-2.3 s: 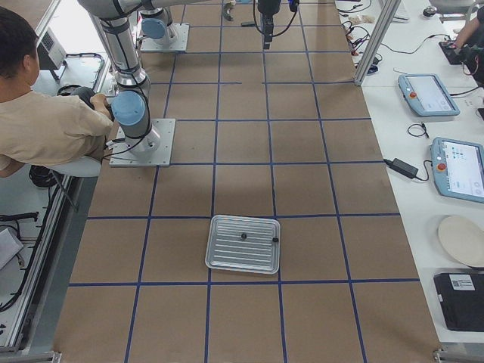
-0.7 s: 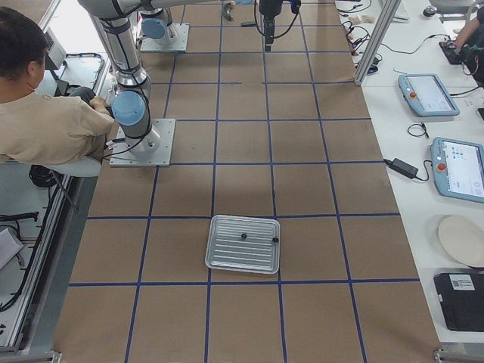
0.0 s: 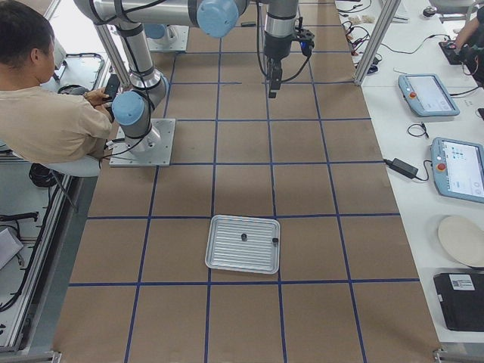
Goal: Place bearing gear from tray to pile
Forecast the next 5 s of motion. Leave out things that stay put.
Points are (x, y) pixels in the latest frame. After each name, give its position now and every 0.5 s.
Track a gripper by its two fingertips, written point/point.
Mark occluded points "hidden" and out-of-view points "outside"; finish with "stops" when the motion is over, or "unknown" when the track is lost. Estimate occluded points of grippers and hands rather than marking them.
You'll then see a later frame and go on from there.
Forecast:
small black bearing gear: (275, 240) (275, 240) hidden hidden hidden hidden hidden hidden (275, 194) (260, 134) (255, 104)
robot's right gripper: (267, 95)/(271, 113) (264, 174)/(268, 199) (271, 215)/(275, 241) (269, 230)/(273, 253) (270, 234)/(274, 255) (271, 234)/(273, 253) (273, 241)/(273, 245) (274, 235)/(275, 239) (268, 186)/(267, 189) (254, 129)/(252, 131) (260, 91)/(258, 93)

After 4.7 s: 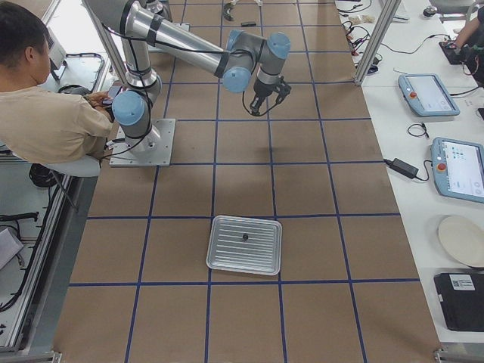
small black bearing gear: (254, 112) (256, 100) (258, 88) hidden hidden hidden hidden (259, 82) stops
robot's left gripper: outside outside outside outside outside/(263, 4) (262, 23)/(263, 33) (256, 54)/(256, 65) (256, 68)/(257, 80) (254, 77)/(254, 88) (256, 77)/(257, 86) (258, 77)/(259, 86)
robot's right gripper: (255, 112)/(253, 114) (262, 83)/(260, 85) (263, 72)/(260, 74) (270, 68)/(257, 77) (274, 80)/(266, 94) (272, 111)/(270, 127) (258, 162)/(259, 182) (243, 210)/(245, 231) (241, 225)/(243, 245) (245, 230)/(247, 248) (245, 234)/(246, 243)

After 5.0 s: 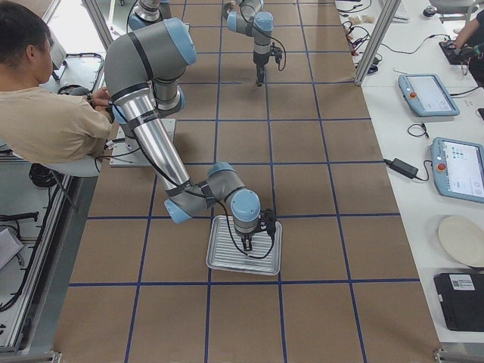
small black bearing gear: (259, 82) (257, 84) (260, 70) (262, 55) (265, 42) hidden hidden hidden hidden hidden hidden
small black bearing gear: hidden (248, 237) (248, 196) (249, 150) (249, 109) (254, 98) (258, 88) (262, 79) stops
robot's left gripper: (258, 77)/(259, 86) (256, 78)/(257, 85) (257, 79)/(257, 83) (261, 65)/(262, 67) (264, 33)/(264, 36) (258, 16)/(258, 18) (254, 9)/(254, 11) (252, 12)/(252, 14) (257, 7)/(256, 13) (269, 18)/(269, 27) (269, 41)/(271, 50)
robot's right gripper: (245, 233)/(246, 244) (246, 227)/(247, 233) (251, 181)/(251, 186) (250, 138)/(249, 143) (256, 100)/(253, 104) (264, 78)/(260, 80) (263, 72)/(259, 75) (274, 66)/(262, 77) (286, 48)/(278, 63) (280, 44)/(278, 59) (271, 47)/(271, 61)

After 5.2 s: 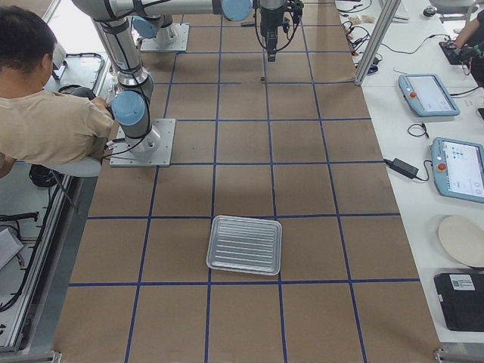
robot's left gripper: (268, 51)/(269, 61) (261, 68)/(263, 78) (260, 72)/(263, 82) (262, 77)/(262, 82) (266, 72)/(266, 75) (270, 35)/(271, 38) (262, 7)/(261, 9) (251, 1)/(250, 3) (248, 8)/(247, 10) (251, 6)/(249, 10) outside/(260, 3)

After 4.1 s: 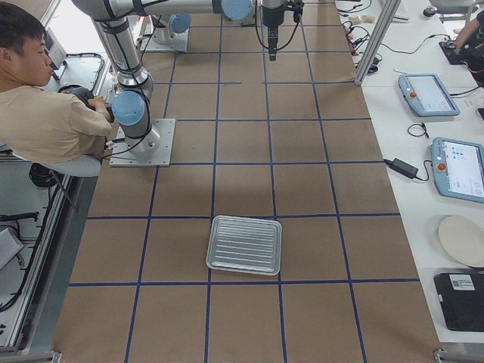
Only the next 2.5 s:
robot's left gripper: (248, 9)/(248, 11) (253, 4)/(251, 9) outside/(264, 0) outside outside outside

